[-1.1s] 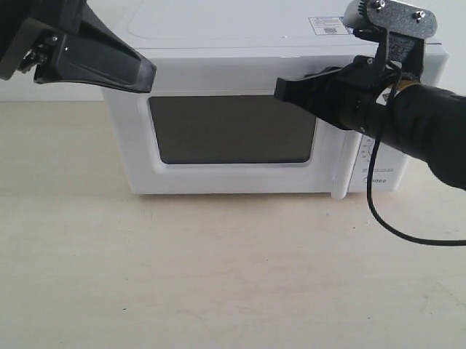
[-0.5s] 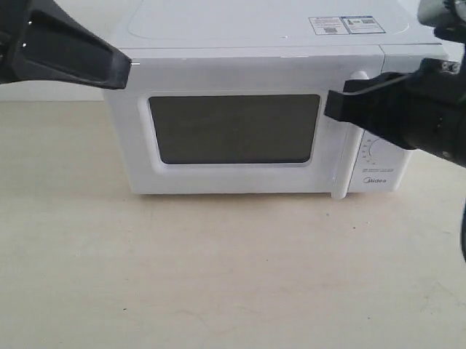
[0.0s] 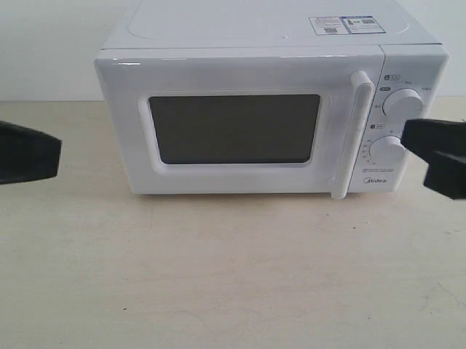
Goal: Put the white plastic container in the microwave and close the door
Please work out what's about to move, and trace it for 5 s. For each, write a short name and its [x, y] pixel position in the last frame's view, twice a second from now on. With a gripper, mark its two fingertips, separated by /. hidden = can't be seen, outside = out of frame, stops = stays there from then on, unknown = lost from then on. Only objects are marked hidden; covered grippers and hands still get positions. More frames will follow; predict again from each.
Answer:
robot's left gripper: [59, 165]/[61, 166] [39, 274]/[39, 277] outside outside outside outside outside outside outside outside outside
robot's right gripper: [409, 130]/[409, 130] [442, 226]/[442, 226] [447, 239]/[447, 239] stops

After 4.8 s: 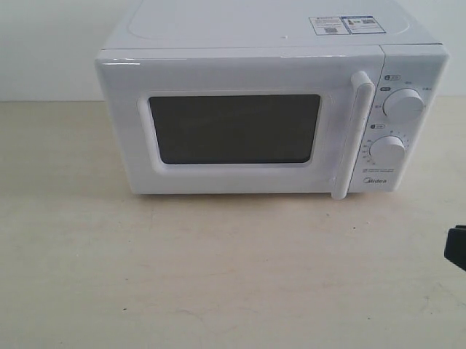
robot's right gripper: [447, 241]/[448, 241] [448, 240]/[448, 240] [451, 238]/[451, 238] outside outside outside outside outside outside stops

